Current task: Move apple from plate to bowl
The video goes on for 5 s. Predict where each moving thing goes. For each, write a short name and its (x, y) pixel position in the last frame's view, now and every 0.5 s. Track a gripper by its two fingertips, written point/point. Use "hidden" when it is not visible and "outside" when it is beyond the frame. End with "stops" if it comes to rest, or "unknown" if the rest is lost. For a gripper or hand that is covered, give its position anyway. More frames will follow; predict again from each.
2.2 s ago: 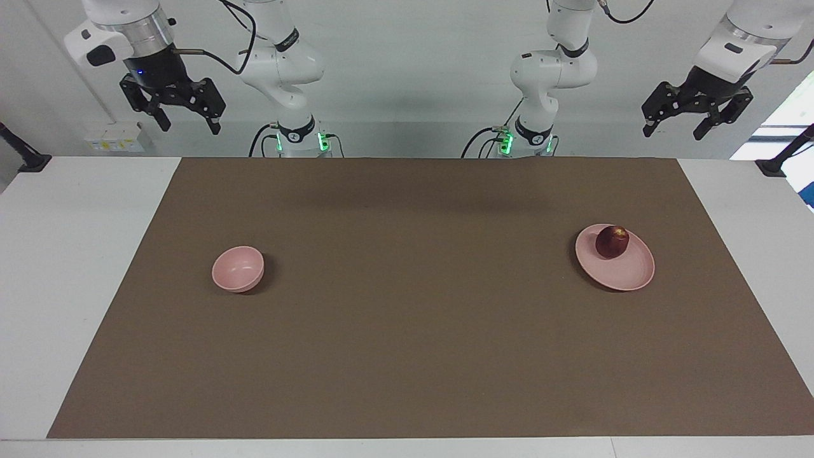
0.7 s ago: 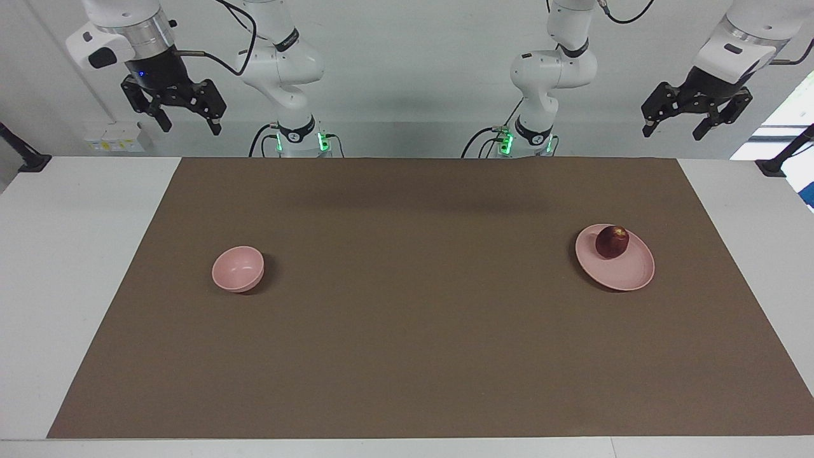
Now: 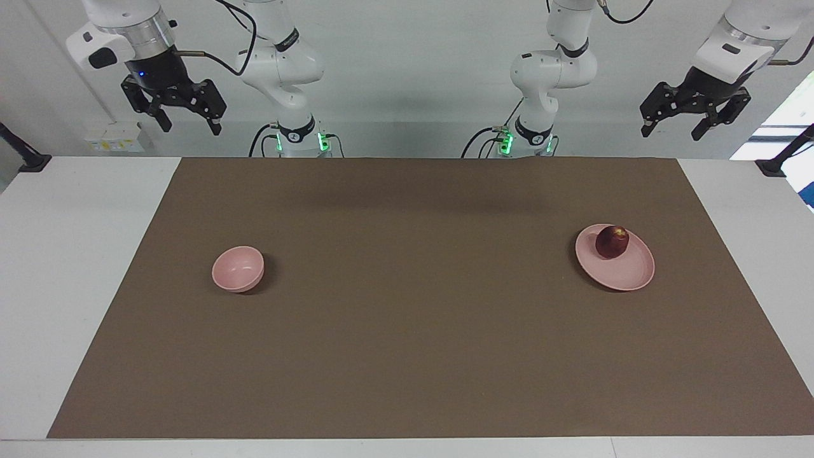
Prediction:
dark red apple: (612, 242) (612, 242) (612, 242) (612, 242) (612, 242) (612, 242) (611, 242) (603, 239) (588, 233) (485, 212) (455, 205)
robot's left gripper: (645, 135)/(691, 138) (631, 158)/(674, 161) (617, 193)/(657, 196) (608, 217)/(644, 219) (602, 233)/(637, 234) (602, 238)/(634, 240) (606, 244)/(630, 245) (591, 235)/(614, 238) (536, 222)/(556, 229) (479, 207)/(494, 218) (436, 195)/(447, 207)
robot's right gripper: (169, 128)/(216, 132) (170, 128)/(216, 132) (173, 125)/(218, 128) (174, 125)/(219, 128) (173, 125)/(218, 129) (174, 125)/(219, 129) (174, 125)/(219, 129) (181, 127)/(225, 128) (212, 135)/(252, 133) (259, 148)/(291, 151) (305, 150)/(328, 160)

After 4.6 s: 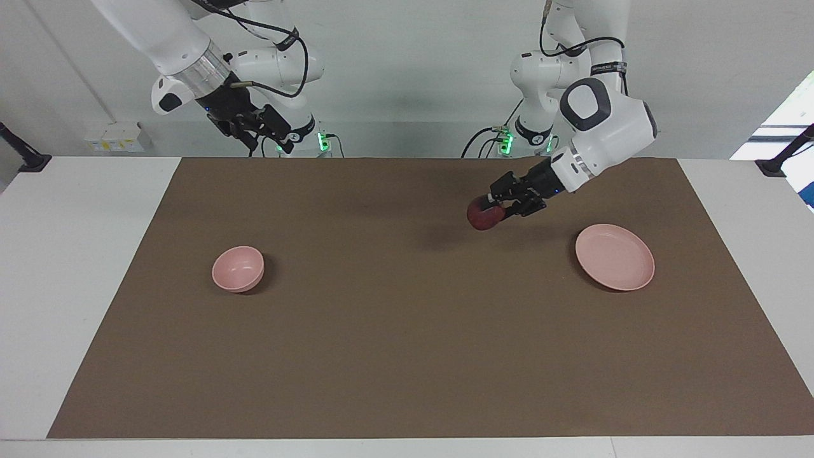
dark red apple: (485, 212) (445, 202) (410, 186) (394, 177) (388, 171) (385, 167) (384, 165) (383, 164) (364, 171) (316, 187) (270, 208)
robot's left gripper: (468, 203)/(481, 214) (425, 191)/(436, 204) (404, 176)/(415, 191) (392, 167)/(403, 182) (384, 161)/(396, 177) (381, 157)/(393, 173) (382, 158)/(393, 173) (381, 156)/(393, 173) (391, 156)/(408, 179) (409, 173)/(428, 194) (449, 196)/(477, 209)
robot's right gripper: (268, 149)/(297, 154) (315, 150)/(336, 161) (341, 160)/(358, 176) (357, 168)/(375, 185) (366, 169)/(384, 185) (373, 165)/(392, 182) (376, 167)/(392, 181) (375, 166)/(391, 180) (366, 169)/(382, 182) (310, 191)/(328, 200) (258, 211)/(285, 214)

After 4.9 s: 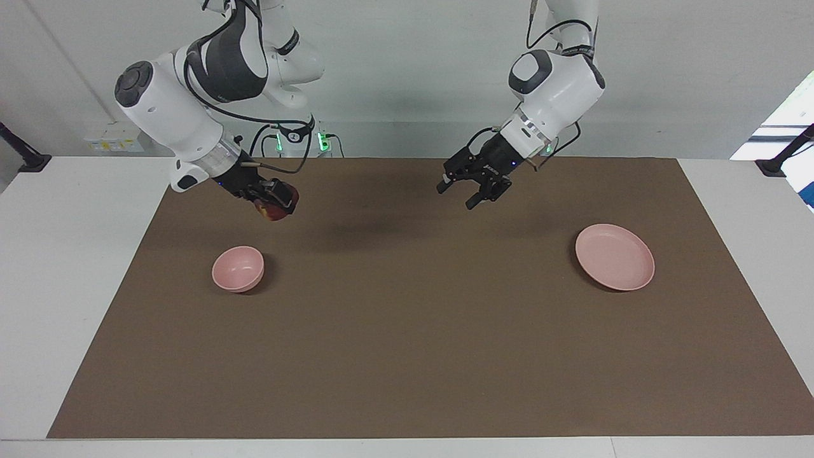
dark red apple: (276, 201) (246, 236) (231, 258) (231, 265) (233, 268) stops
robot's left gripper: (440, 191)/(466, 207) (500, 209)/(533, 216) (573, 191)/(615, 196) (613, 156)/(659, 160) (623, 150)/(669, 153) stops
robot's right gripper: (266, 205)/(292, 210) (225, 244)/(256, 244) (220, 264)/(252, 262) (216, 271)/(247, 269) (220, 271)/(250, 269) (222, 272)/(252, 270) stops

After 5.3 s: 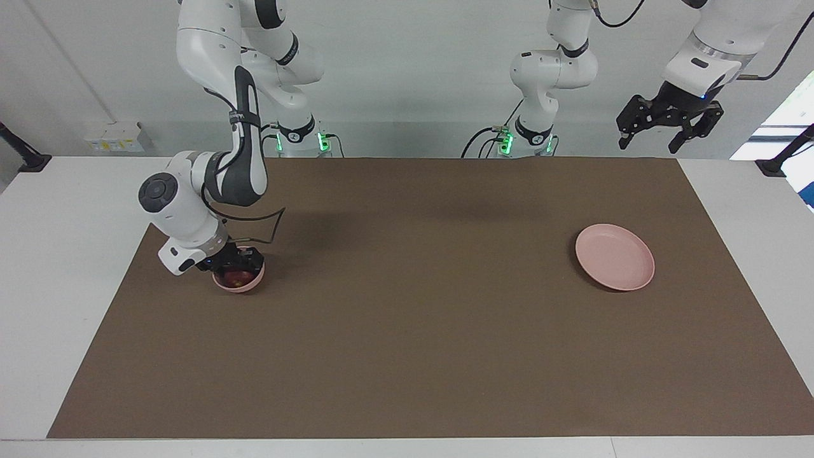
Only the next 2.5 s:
robot's right gripper: (222, 273)/(257, 272) (215, 270)/(251, 268) (194, 236)/(234, 236) (168, 181)/(213, 182) (150, 135)/(199, 135) (153, 132)/(201, 133)

